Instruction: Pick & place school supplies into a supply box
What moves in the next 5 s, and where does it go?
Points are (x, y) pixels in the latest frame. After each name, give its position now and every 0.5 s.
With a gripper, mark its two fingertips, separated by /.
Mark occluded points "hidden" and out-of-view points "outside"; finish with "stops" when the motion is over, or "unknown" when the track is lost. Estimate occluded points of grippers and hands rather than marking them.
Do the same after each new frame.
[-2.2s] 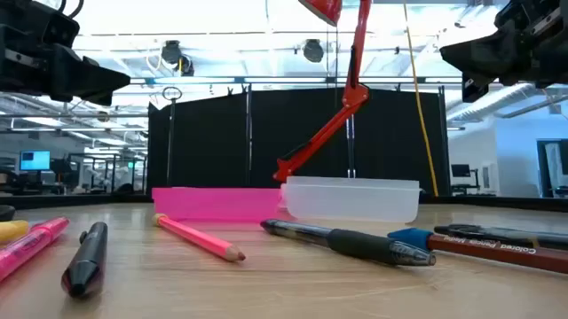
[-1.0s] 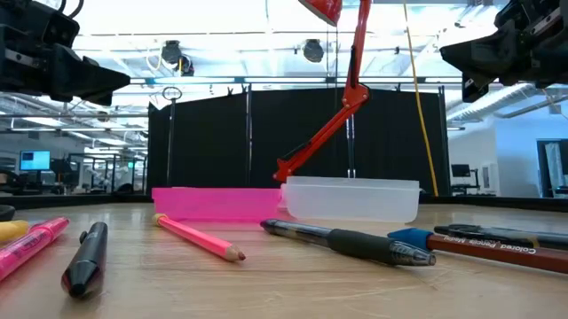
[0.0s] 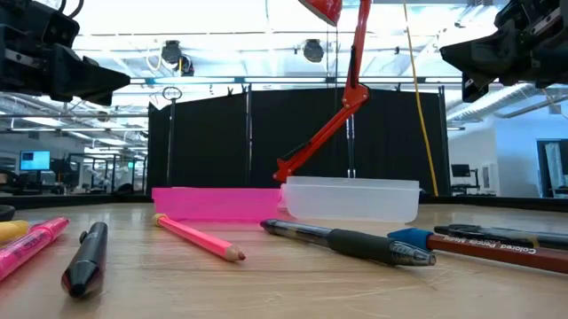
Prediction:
robot's left gripper: (130, 81)/(127, 80) (130, 81)/(127, 80) (130, 81)/(127, 80) (130, 81)/(127, 80) (130, 81)/(127, 80) (132, 56)/(129, 52) (142, 85)/(140, 81) (153, 66)/(156, 61) outside outside outside

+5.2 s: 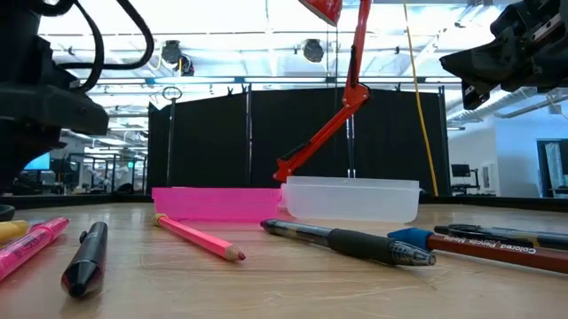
black-handled scissors: (5, 214) (5, 214) (5, 214) (6, 213) (7, 211) (6, 194) (16, 137) (224, 60) (330, 127) (333, 143) (335, 153)
robot's left gripper: outside outside outside outside outside outside (24, 123)/(27, 122) (258, 54)/(260, 53) (348, 110)/(350, 109) (349, 140)/(351, 139) (344, 167)/(346, 166)

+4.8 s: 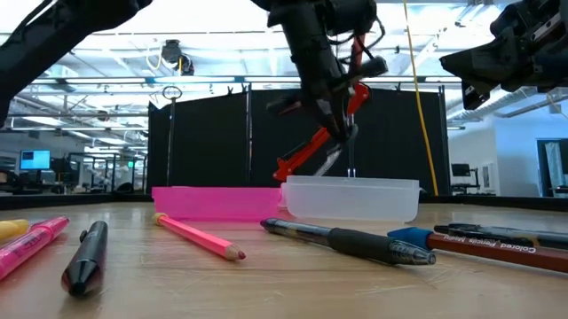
clear supply box with pink lid: (289, 201) (278, 201) (267, 201) (263, 201) (263, 201) (264, 201) (271, 201) (283, 201) stops
robot's left gripper: (344, 146)/(346, 146) (340, 185)/(343, 184) (337, 196)/(353, 192) (323, 110)/(333, 107) (206, 154)/(206, 154) (184, 192)/(185, 192) (195, 218)/(195, 218) (232, 174)/(233, 174) (359, 110)/(359, 110) (419, 172)/(419, 172) (409, 189)/(409, 189)
robot's right gripper: (444, 84)/(444, 84) (444, 86)/(444, 86) (444, 88)/(444, 88) (443, 89)/(443, 89) (445, 101)/(445, 101) stops

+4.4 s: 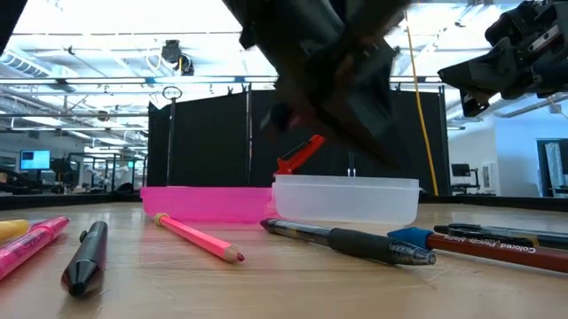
robot's left gripper: (409, 161)/(409, 161) (411, 188)/(411, 188) (435, 160)/(435, 160) outside outside (175, 58)/(175, 58) (184, 94)/(184, 93) (181, 102)/(182, 101) stops
robot's right gripper: (444, 97)/(444, 97) (444, 97)/(444, 97) (446, 100)/(446, 100) (489, 65)/(489, 65) (492, 54)/(492, 54) (457, 60)/(457, 60) (431, 35)/(431, 35) (486, 5)/(486, 5) outside outside outside

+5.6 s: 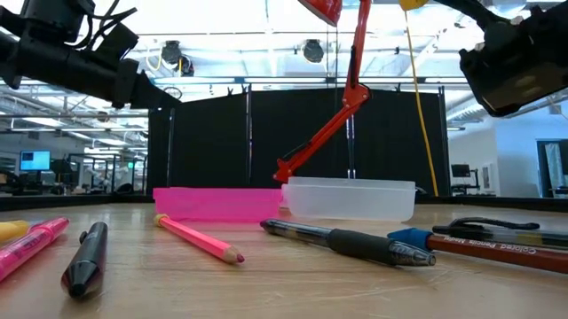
black gel pen: (507, 235) (504, 209) (460, 108) (337, 93) (328, 157) hidden hidden hidden hidden hidden hidden
robot's right gripper: outside outside (439, 84)/(442, 88) (321, 102)/(324, 105) (327, 173)/(330, 175) (324, 202)/(327, 204) (323, 201)/(328, 204) (315, 187)/(326, 194) (332, 57)/(337, 66) (417, 78)/(417, 79) (414, 84)/(414, 84)

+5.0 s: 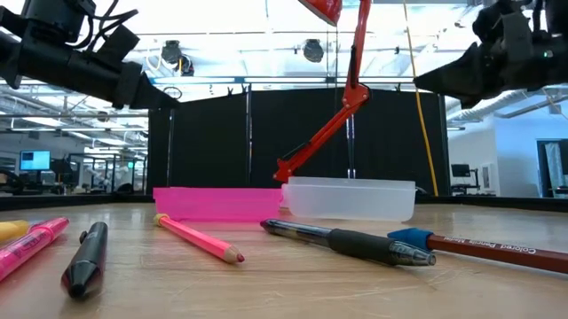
black marker: (87, 258) (87, 258) (87, 258) (87, 258) (87, 258) (87, 258) (94, 254) (105, 249) stops
pink highlighter: (29, 245) (29, 245) (29, 245) (29, 245) (29, 245) (29, 245) (56, 242) (96, 237) stops
yellow highlighter: (12, 230) (12, 230) (12, 230) (12, 230) (12, 230) (12, 230) (25, 232) (44, 234) (48, 233) (53, 233) (55, 232)
pink colored pencil: (200, 239) (200, 239) (200, 239) (200, 239) (200, 239) (200, 239) (224, 237) (261, 235) stops
robot's left gripper: (180, 104)/(181, 104) (166, 139)/(167, 138) (94, 95)/(95, 90) outside outside outside outside outside outside outside outside
robot's right gripper: (414, 84)/(414, 84) (415, 87)/(415, 87) (416, 87)/(416, 87) (418, 94)/(418, 94) (429, 90)/(429, 90) (430, 92)/(430, 92) (430, 95)/(430, 95) (431, 101)/(431, 101) (432, 102)/(432, 102) (433, 106)/(433, 106) (433, 109)/(433, 109)

